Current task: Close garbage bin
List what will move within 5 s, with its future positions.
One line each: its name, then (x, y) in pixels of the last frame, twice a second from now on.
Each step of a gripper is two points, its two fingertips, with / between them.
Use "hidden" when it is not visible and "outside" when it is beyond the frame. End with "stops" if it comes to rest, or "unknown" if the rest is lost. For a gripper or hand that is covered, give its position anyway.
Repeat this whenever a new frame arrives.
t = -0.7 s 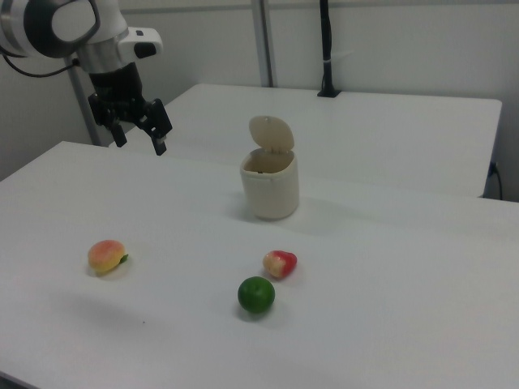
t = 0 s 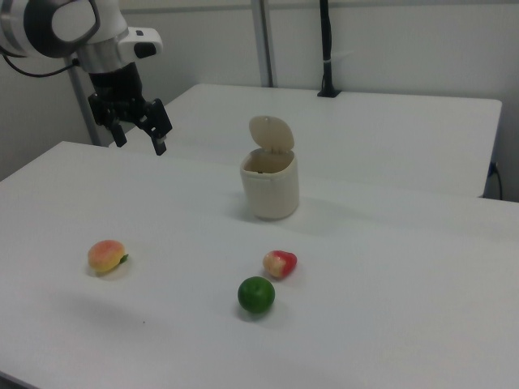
gripper: (162, 153)/(126, 147) (156, 157)/(136, 153) (149, 150)/(146, 150) (169, 132)/(168, 132) (204, 110)/(204, 110) (231, 97)/(230, 97) (255, 96)/(255, 96) (267, 102)/(267, 102) (273, 106)/(273, 106) (276, 110)/(276, 110) (280, 122)/(280, 122)

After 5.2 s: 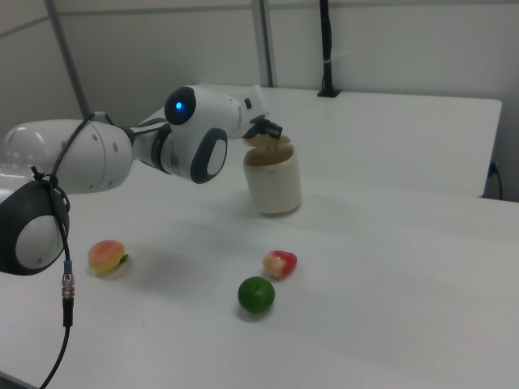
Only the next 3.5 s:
gripper: (278, 130)/(277, 130) (275, 147)/(274, 147) (276, 157)/(276, 157) (275, 161)/(275, 161) (274, 159)/(273, 159) (253, 149)/(244, 146) (204, 153)/(174, 143) (144, 152)/(111, 144)

